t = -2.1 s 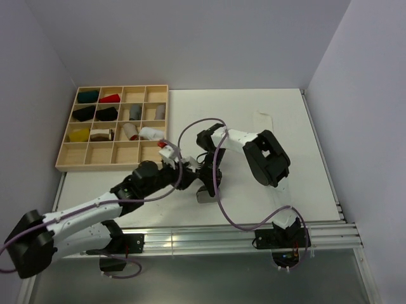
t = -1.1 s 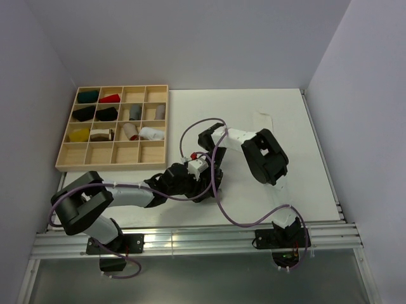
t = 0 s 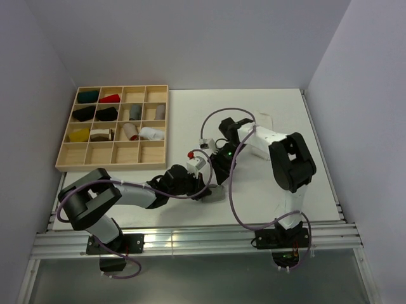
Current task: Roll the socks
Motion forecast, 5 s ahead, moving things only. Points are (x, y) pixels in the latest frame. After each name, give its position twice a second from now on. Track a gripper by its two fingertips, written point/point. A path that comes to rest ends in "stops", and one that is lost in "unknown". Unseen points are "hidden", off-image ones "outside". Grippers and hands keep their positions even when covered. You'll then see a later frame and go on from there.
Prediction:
robot's left gripper: (210, 192)/(210, 192) (209, 190)/(209, 190) (211, 188)/(211, 188) (213, 189)/(213, 189) (212, 188)/(212, 188) (197, 181)/(201, 181) (172, 158)/(178, 160) (182, 172)/(190, 176) (192, 183)/(202, 193) (203, 185)/(210, 197) (209, 184)/(214, 197)
robot's right gripper: (218, 183)/(221, 178) (230, 179)/(234, 169) (226, 199)/(226, 184) (220, 200)/(219, 184) (219, 194)/(218, 188) (215, 193)/(214, 187) (214, 191)/(213, 186) stops

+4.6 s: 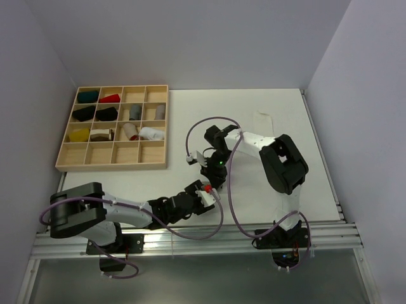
grey sock: (211, 187) (211, 187) hidden hidden hidden hidden hidden hidden hidden (206, 161) (188, 141)
robot's left gripper: (204, 185)/(211, 198) (209, 184)/(215, 197) (212, 182)/(217, 193) (216, 185)/(219, 192) (218, 184)/(222, 193) (221, 185)/(224, 192) (227, 183)/(230, 190) (229, 182)/(232, 189) (222, 180)/(225, 187) (202, 158)/(207, 162) (156, 132)/(163, 133)
robot's right gripper: (214, 189)/(214, 185) (215, 189)/(214, 186) (216, 190)/(215, 186) (220, 191)/(219, 187) (223, 190)/(223, 187) (226, 189)/(226, 186) (233, 185)/(233, 179) (239, 168)/(242, 162) (254, 149)/(260, 143) stops

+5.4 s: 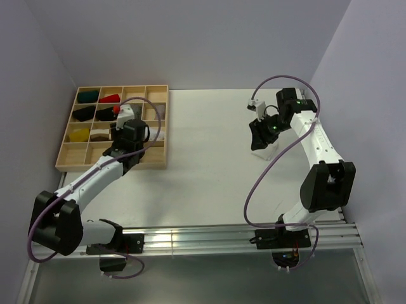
white sock: (264, 136) (264, 136) (264, 136) (264, 136) (264, 136) (264, 136) (264, 136) (264, 136) (264, 136) (263, 140) (251, 148)
robot's left gripper: (116, 137)/(123, 135) (83, 146)/(89, 143) (88, 151)/(94, 150) (98, 153)/(104, 152) (101, 155)/(106, 153) (101, 156)/(106, 154) (100, 157)/(108, 153) (97, 158)/(109, 151) (90, 137)/(103, 129) (131, 118)/(145, 115) (150, 126)/(162, 124)
robot's right gripper: (252, 149)/(257, 143) (249, 150)/(254, 145) (247, 152)/(251, 147) (247, 156)/(251, 151) (248, 157)/(252, 152) (248, 159)/(252, 154) (248, 158)/(252, 154) (249, 157)/(253, 152) (261, 139)/(266, 137) (269, 144)/(272, 143) (252, 155)/(255, 154)

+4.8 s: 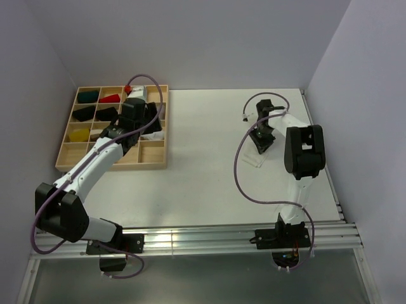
white sock: (258, 145) (237, 154) (228, 157) (228, 155) (227, 155) (228, 155) (230, 158) (232, 161) stops
robot's left gripper: (147, 124)/(159, 122) (154, 129)/(166, 127) (155, 129)/(167, 127) (148, 117)/(161, 115) (148, 117)/(161, 115) (154, 124)/(164, 123) (187, 142)/(192, 144) (214, 171)/(218, 178) (228, 167)/(231, 173) (228, 173)/(230, 179) (231, 179)/(232, 185)
robot's right gripper: (260, 153)/(262, 152) (236, 164)/(238, 162) (230, 161)/(236, 157) (228, 178)/(232, 172) (229, 180)/(232, 173) (229, 179)/(230, 177) (233, 183)/(234, 183) (234, 185)/(234, 185) stops

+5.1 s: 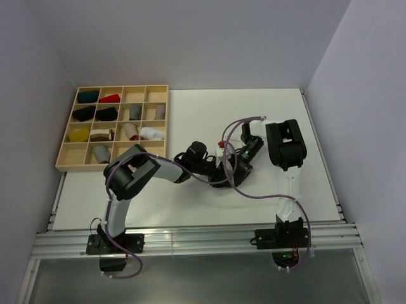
white sock: (233, 162) (233, 162) (233, 162) (234, 165) (234, 167) (231, 167) (229, 167) (228, 167) (228, 167) (229, 171) (231, 174)
robot's left gripper: (230, 180)/(232, 186) (230, 177)/(232, 183) (231, 178)/(231, 179) (230, 182)/(230, 182) (230, 184)/(230, 184) (229, 184)/(229, 184) (229, 184)/(229, 184) (228, 183)/(228, 183) (226, 182)/(227, 181) (217, 162)/(219, 161) (215, 166)/(219, 167)
robot's right gripper: (236, 186)/(236, 186) (236, 186)/(236, 186) (236, 185)/(236, 185) (237, 176)/(239, 175) (247, 168)/(250, 166) (242, 182)/(244, 176) (232, 188)/(233, 179) (231, 188)/(232, 180) (231, 185)/(231, 184) (233, 187)/(233, 186) (235, 186)/(235, 185)

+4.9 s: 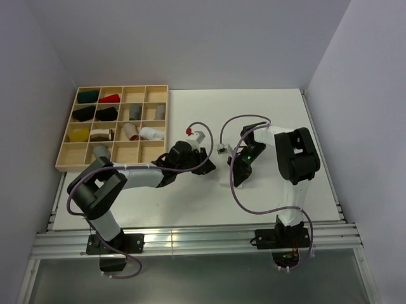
white sock: (231, 174) (232, 175) hidden hidden hidden (239, 177) (241, 178) (244, 180) (240, 184) (232, 186) (227, 185)
robot's left gripper: (212, 166)/(215, 167) (229, 171)/(233, 176) (233, 180)/(236, 186) (233, 184)/(235, 189) (234, 188)/(234, 188) (239, 187)/(239, 187) (243, 187)/(243, 187) (246, 186)/(246, 186) (234, 194)/(234, 194) (227, 193)/(227, 193) (222, 191)/(222, 191)
robot's right gripper: (235, 186)/(235, 185) (236, 187)/(237, 187) (237, 188)/(237, 187) (238, 188)/(238, 188) (238, 189)/(238, 188) (242, 186)/(244, 184) (246, 185)/(251, 181) (249, 182)/(255, 178) (250, 159)/(257, 153) (247, 173)/(251, 165) (232, 194)/(233, 184)

